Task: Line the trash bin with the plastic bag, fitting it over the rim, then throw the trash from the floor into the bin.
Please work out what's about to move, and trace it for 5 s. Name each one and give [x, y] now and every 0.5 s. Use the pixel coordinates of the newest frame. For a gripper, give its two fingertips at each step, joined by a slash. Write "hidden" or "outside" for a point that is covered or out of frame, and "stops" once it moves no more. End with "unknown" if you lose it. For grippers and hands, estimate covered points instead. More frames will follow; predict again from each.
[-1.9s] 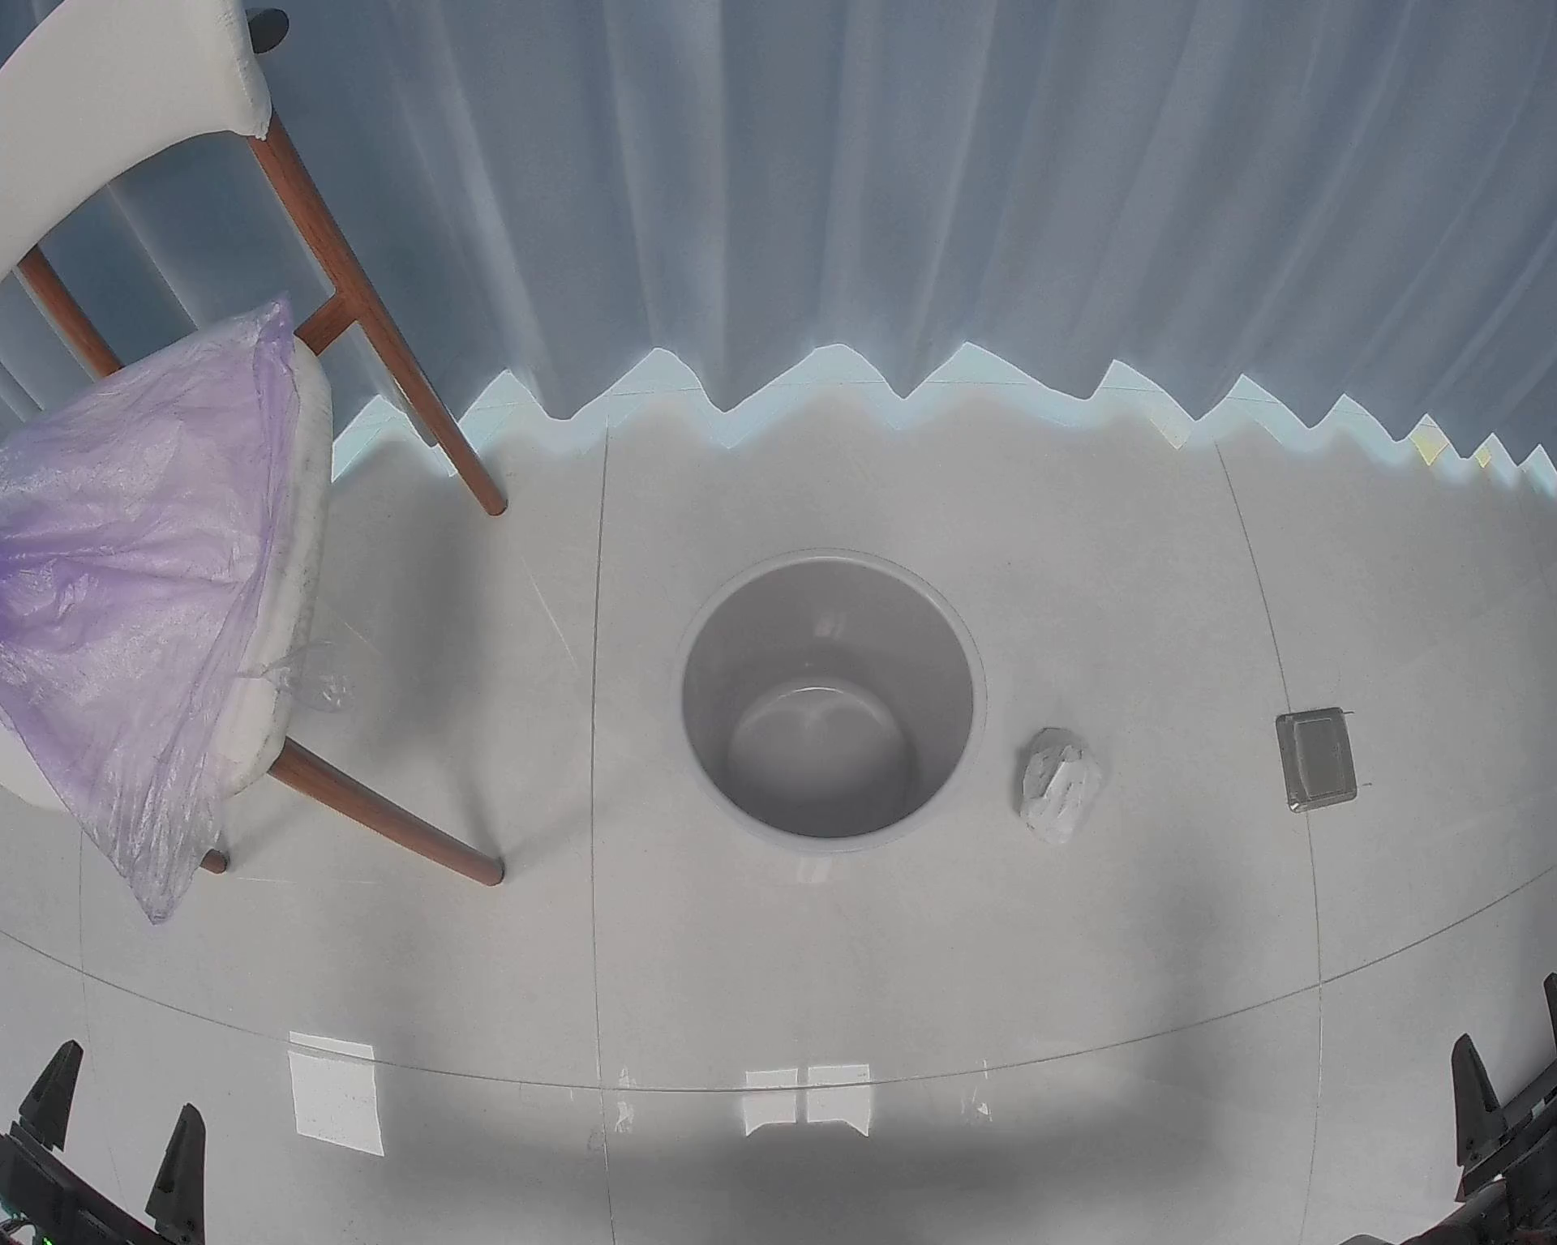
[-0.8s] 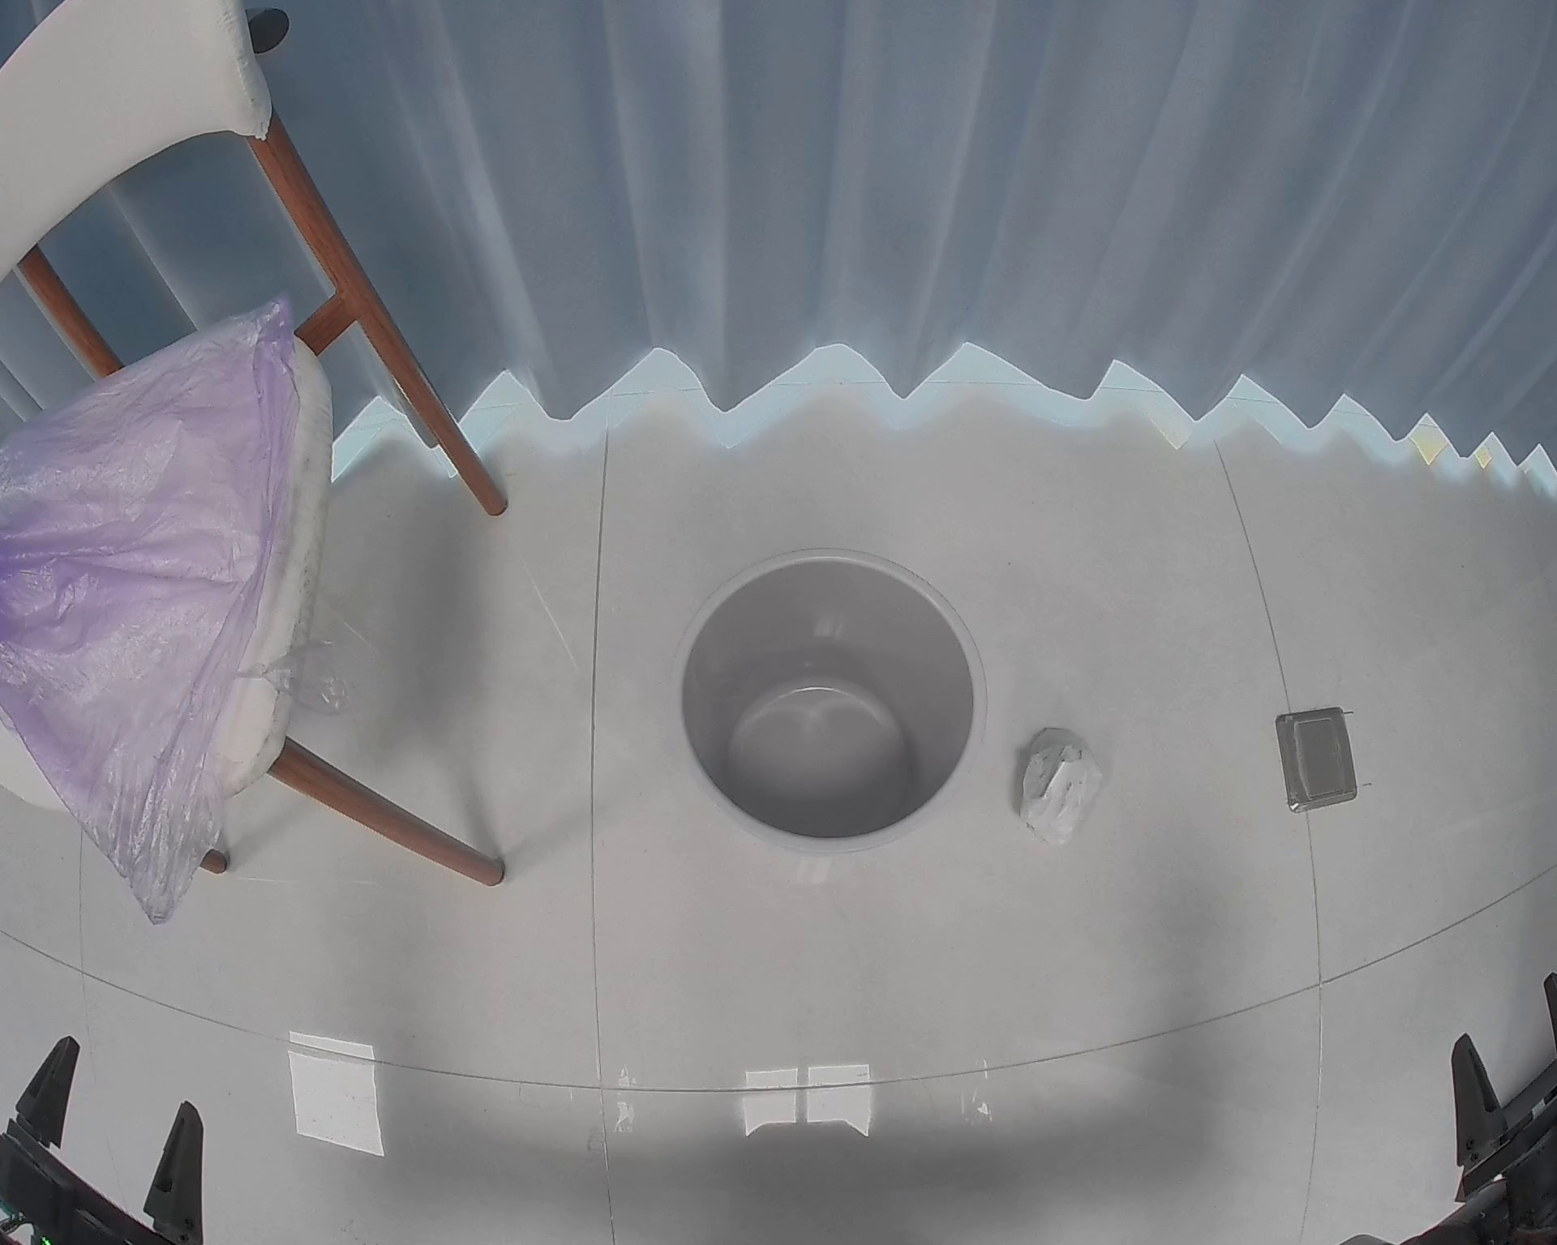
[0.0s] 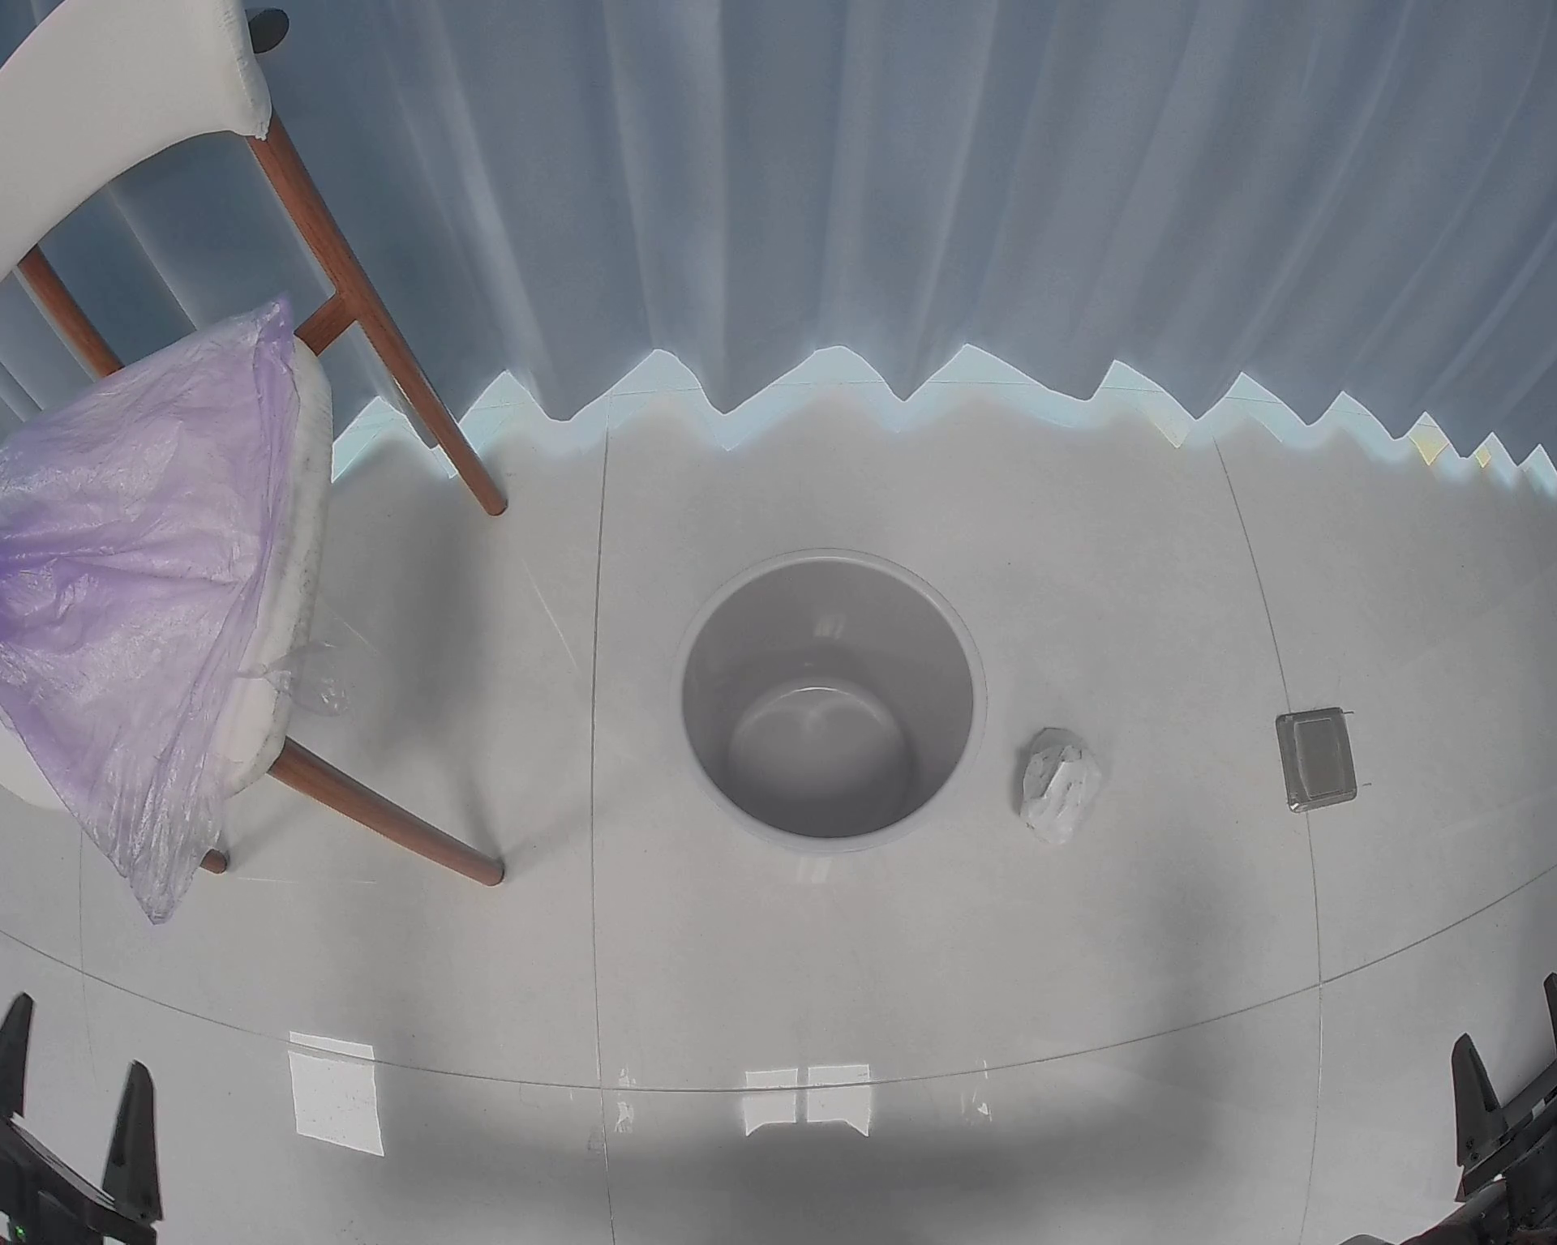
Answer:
robot's left gripper: [31, 1002]/[143, 1072] outside/[106, 1049] outside/[94, 1008] outside/[100, 907] [61, 762]/[169, 850] [122, 747]/[237, 821] [196, 701]/[319, 766] [221, 581]/[356, 616] [198, 519]/[332, 545] [230, 509]/[359, 536] [247, 514]/[333, 532]

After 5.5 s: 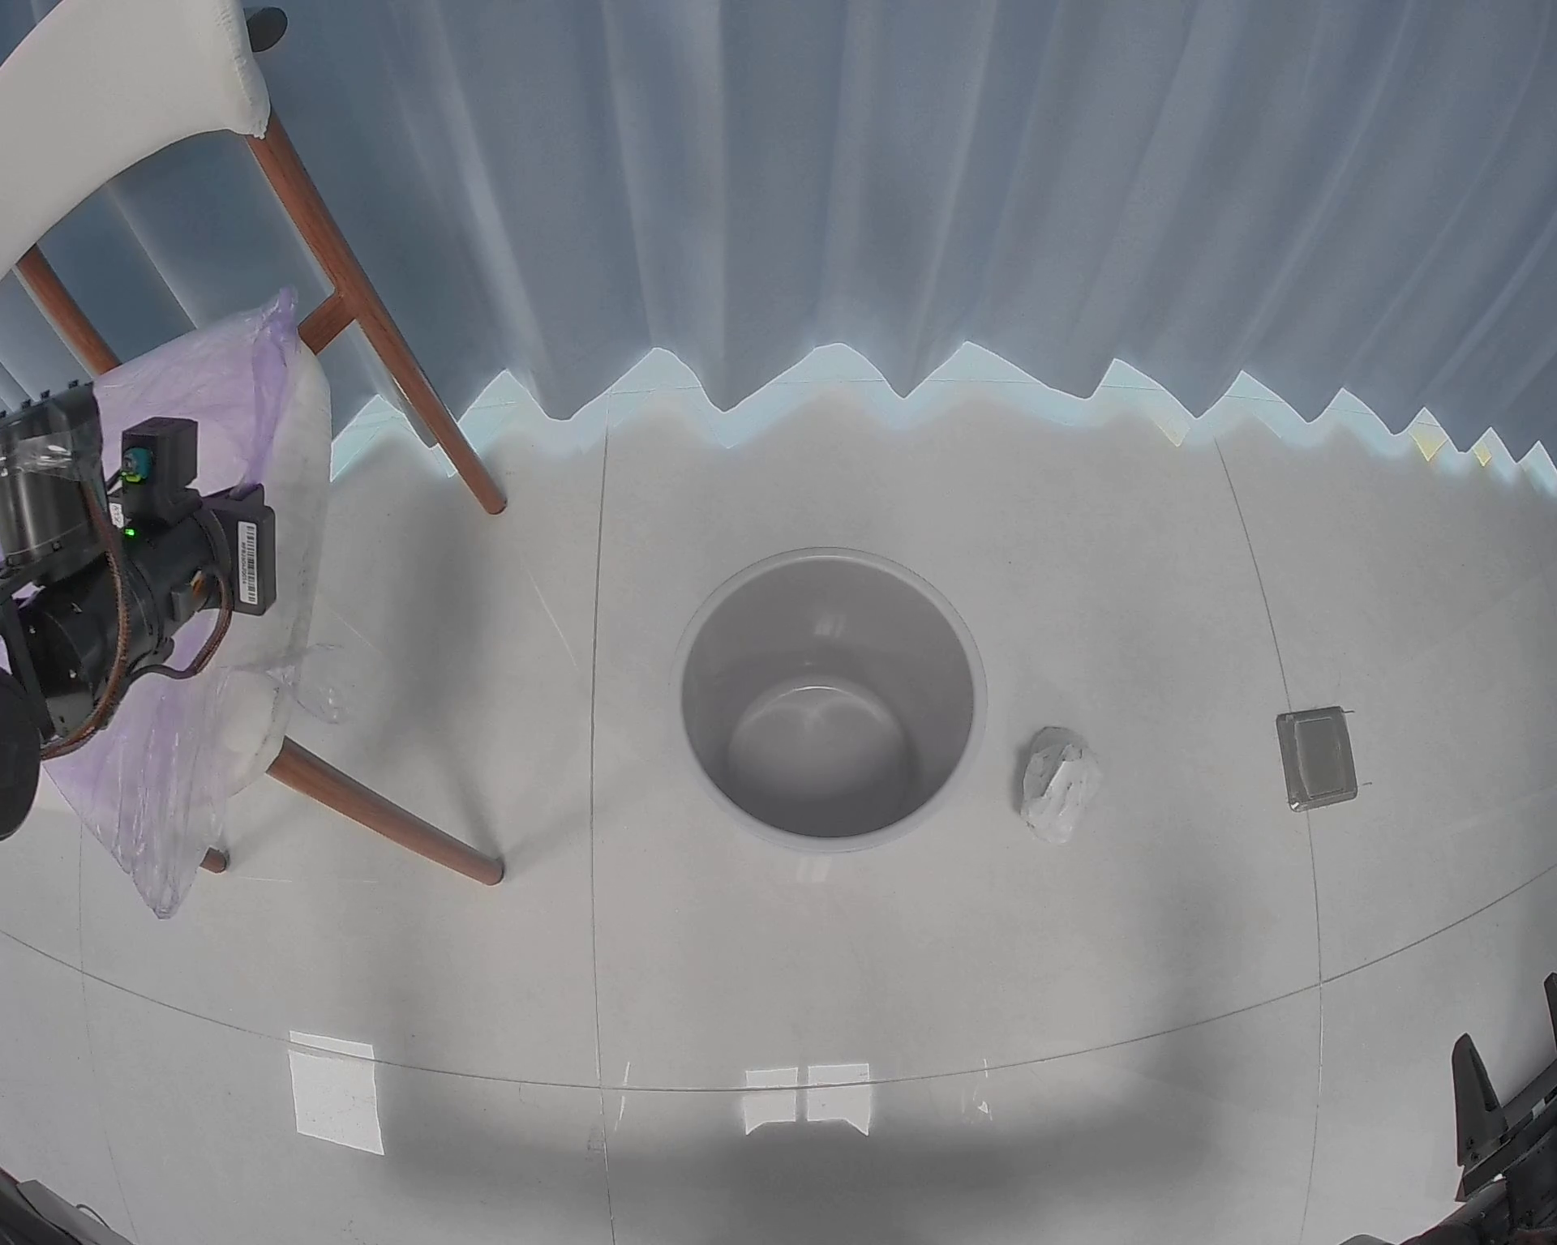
purple plastic bag: [146, 574] [149, 577] [176, 554] [253, 516] [389, 513] [489, 523] [618, 509] [746, 494] [912, 513] [895, 506] [822, 481]
robot's left gripper: [248, 491]/[255, 492] [191, 457]/[197, 456] [208, 377]/[213, 376] [324, 268]/[329, 267] [470, 192]/[477, 190] [604, 185]/[613, 183] [717, 105]/[726, 102] [865, 68]/[876, 66] [923, 87]/[934, 86] [893, 134]/[904, 133] [825, 133]/[835, 131]

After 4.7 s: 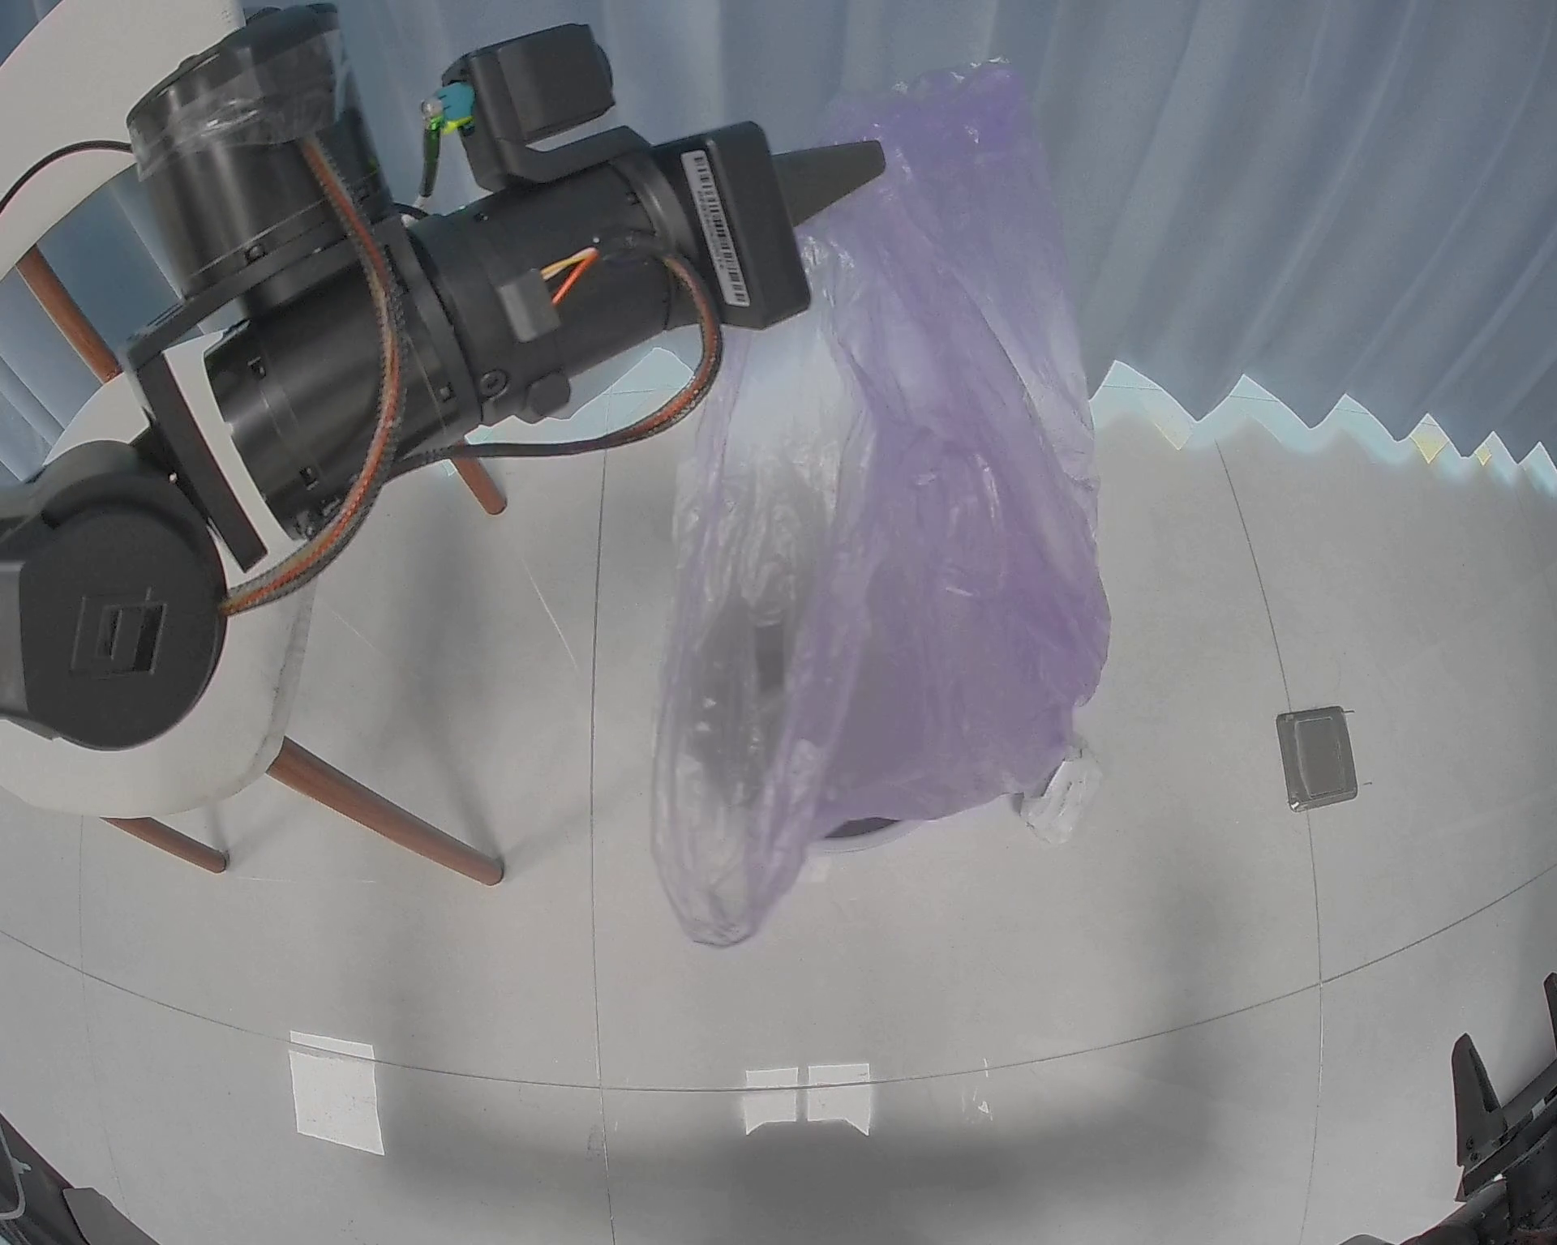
purple plastic bag: [888, 503] [780, 479] [706, 508] [706, 571] [750, 602] [755, 596] [777, 621] [805, 656] [746, 720] [766, 720] [777, 746]
robot's left gripper: [860, 151]/[869, 151] [786, 104]/[796, 102] [775, 175]/[784, 173] [829, 278]/[839, 278] [818, 353]/[827, 353] [808, 315]/[817, 315] [821, 386]/[830, 386] [842, 475]/[851, 476] [839, 550]/[848, 551] [818, 524]/[825, 526] [809, 591]/[817, 594]

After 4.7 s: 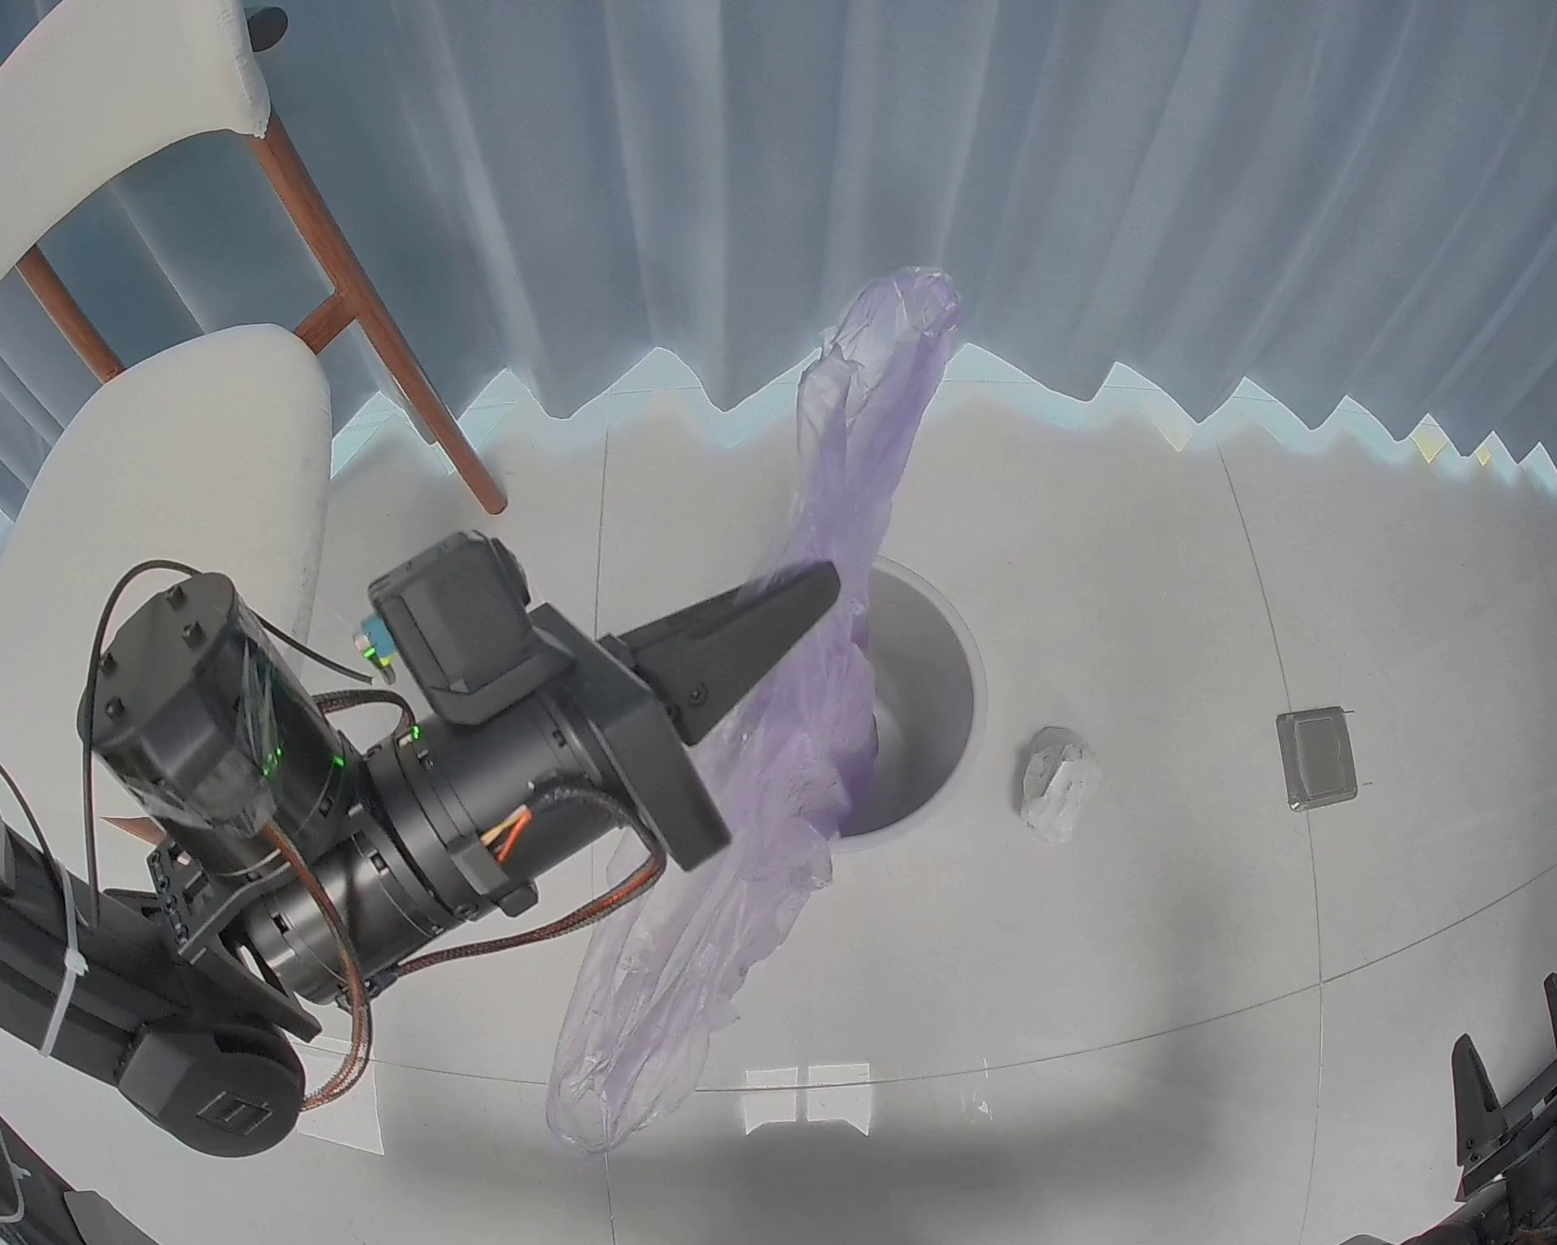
purple plastic bag: [759, 734] [788, 754] [785, 794] [783, 834] [786, 855] [789, 868] [794, 870] stops
robot's left gripper: [820, 575]/[828, 578] [811, 600]/[819, 603] [822, 583]/[831, 586] [820, 663]/[828, 667] [828, 729]/[836, 733] [844, 757]/[852, 760] [848, 786]/[855, 789] [867, 813]/[874, 817] [870, 823]/[877, 827] stops
robot's right gripper: [1464, 1043]/[1548, 987] [1464, 1043]/[1548, 987] [1465, 1043]/[1548, 987] [1464, 1043]/[1548, 987] [1464, 1043]/[1548, 987] [1464, 1043]/[1548, 987] [1464, 1043]/[1548, 987] [1464, 1043]/[1548, 987] [1464, 1043]/[1547, 988] [1466, 1042]/[1546, 989] [1505, 1005]/outside

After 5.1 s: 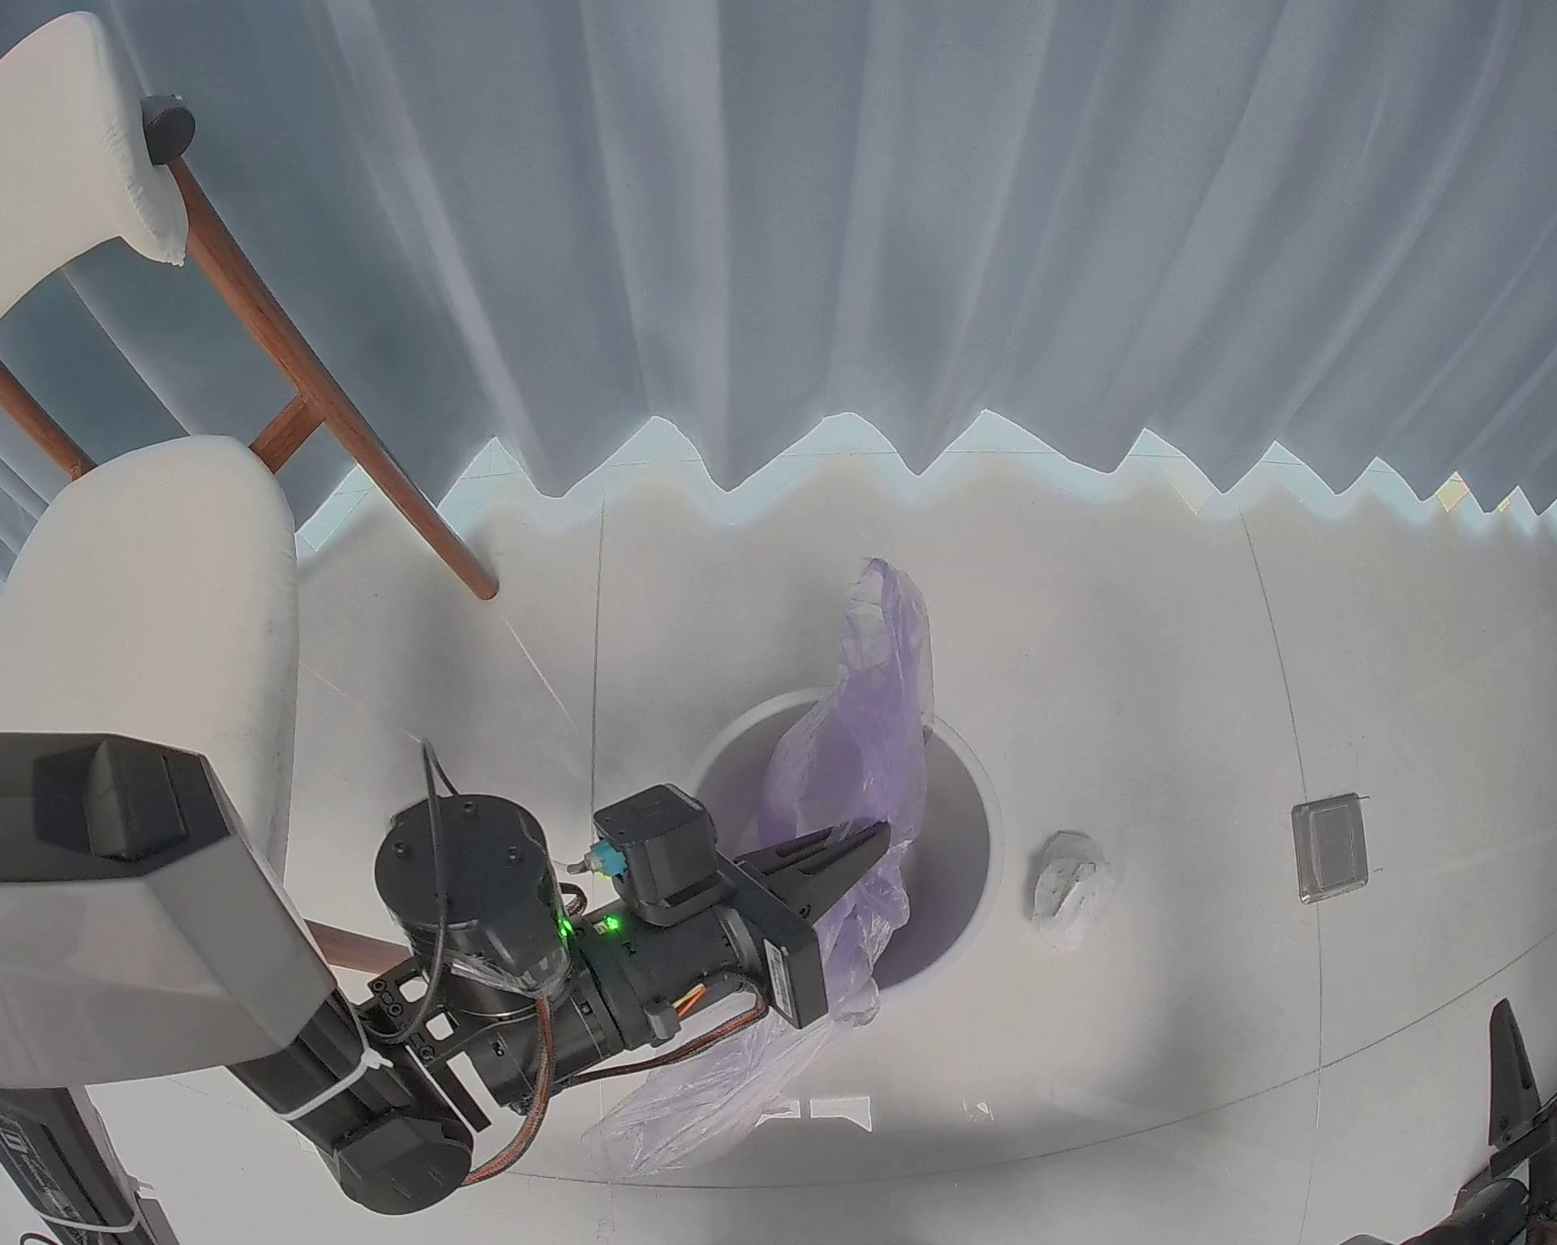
robot's left gripper: [875, 827]/[882, 832] [877, 830]/[885, 835] [875, 829]/[882, 834] [870, 830]/[878, 835] [848, 850]/[855, 854] [853, 845]/[860, 849] [850, 839]/[857, 843] [852, 844]/[859, 849] [856, 849]/[863, 854] [854, 858]/[861, 863] [859, 891]/[866, 896]
robot's right gripper: [1503, 1007]/outside [1499, 1032]/[1555, 958] [1473, 1021]/[1505, 962] [1446, 989]/[1454, 948] [1412, 975]/[1404, 932] [1400, 891]/[1374, 868] [1340, 814]/[1329, 822] [1309, 807]/[1302, 817] [1274, 739]/[1269, 794] [1225, 714]/[1231, 796] [1147, 753]/[1175, 838]

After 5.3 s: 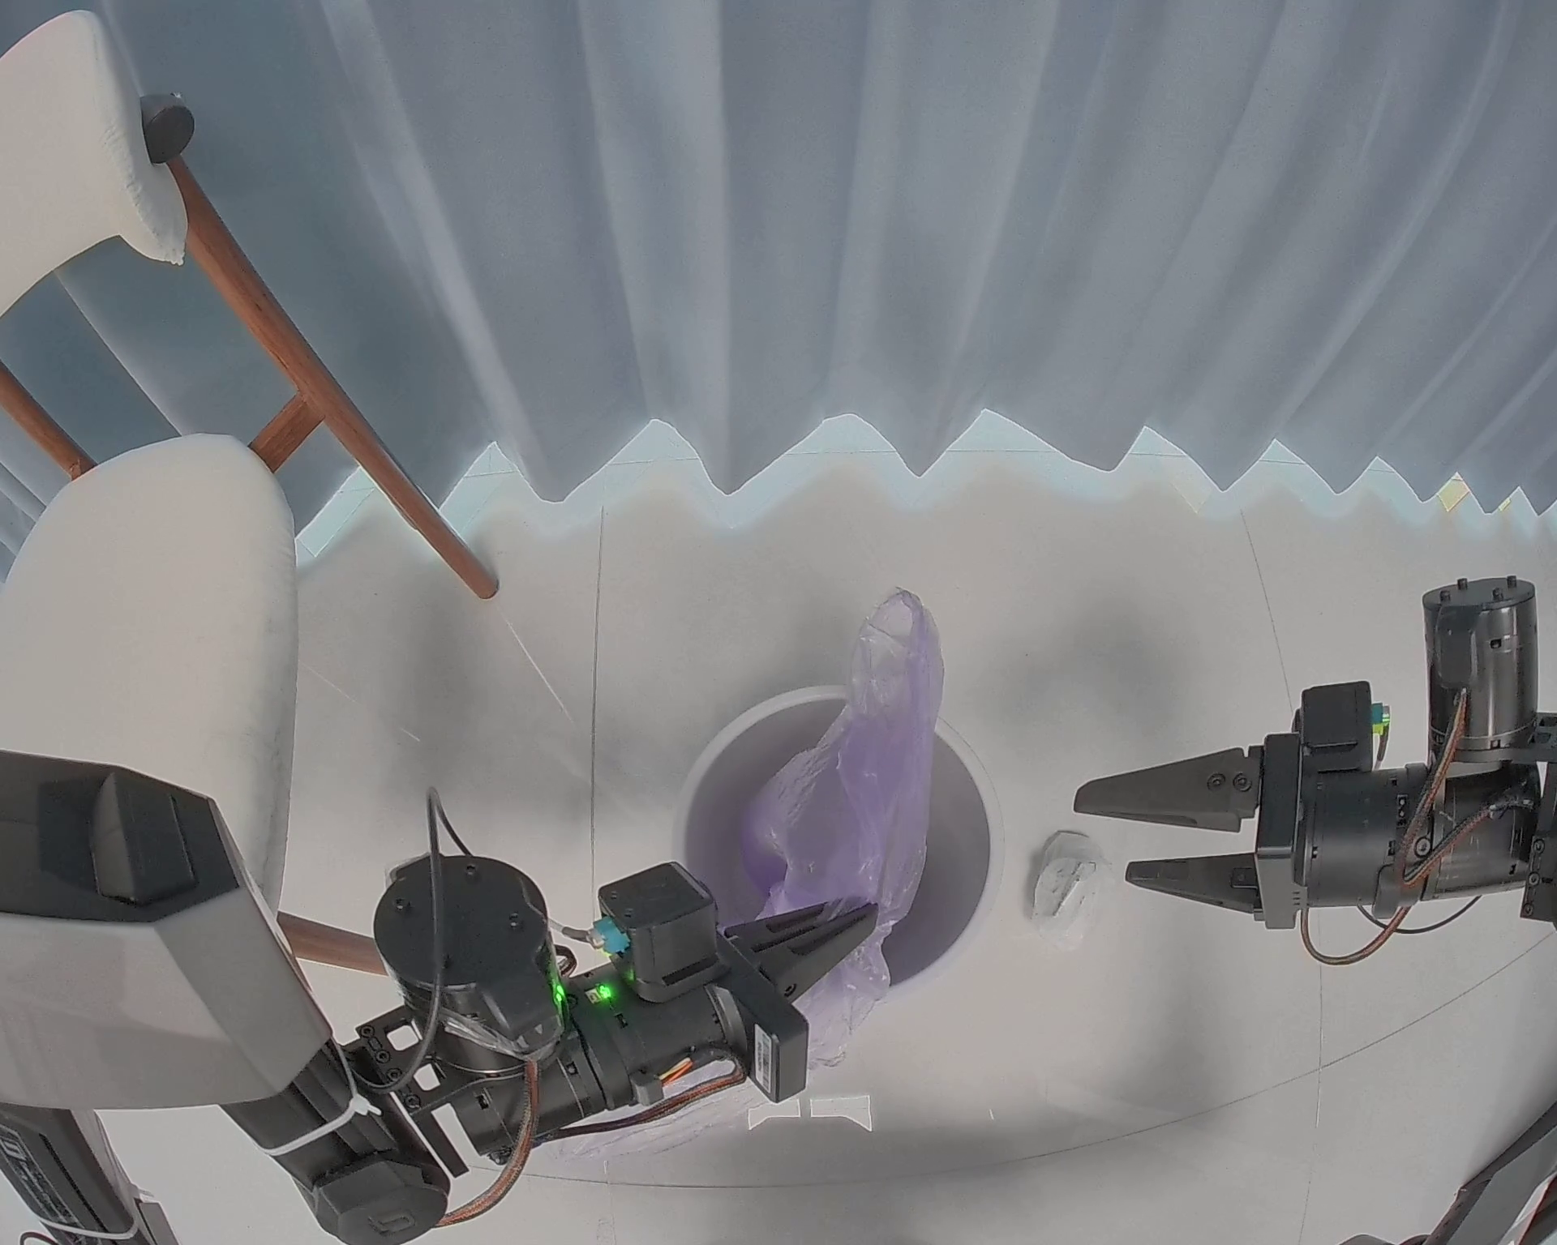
purple plastic bag: [810, 890] [823, 898] [837, 913] [850, 927] [857, 930] [861, 927] [866, 919] stops
robot's left gripper: [863, 906]/[870, 912] [865, 951]/[871, 957] [868, 1009]/[874, 1015] [888, 1050]/[894, 1056] [892, 1053]/[898, 1059] [894, 1048]/[900, 1054] [906, 993]/[913, 999] [884, 942]/[943, 989] [812, 878]/[954, 962] [739, 897]/[856, 970] [793, 845]/[800, 848]
robot's right gripper: [1088, 809]/[1138, 880] [1064, 870]/[1123, 922] [1017, 927]/[1085, 954] [972, 898]/[1047, 926] [964, 888]/[1039, 926] [992, 904]/[1007, 913] [1001, 892]/[1005, 894] [1004, 889]/[1007, 892] [1033, 852]/[1036, 854] stops

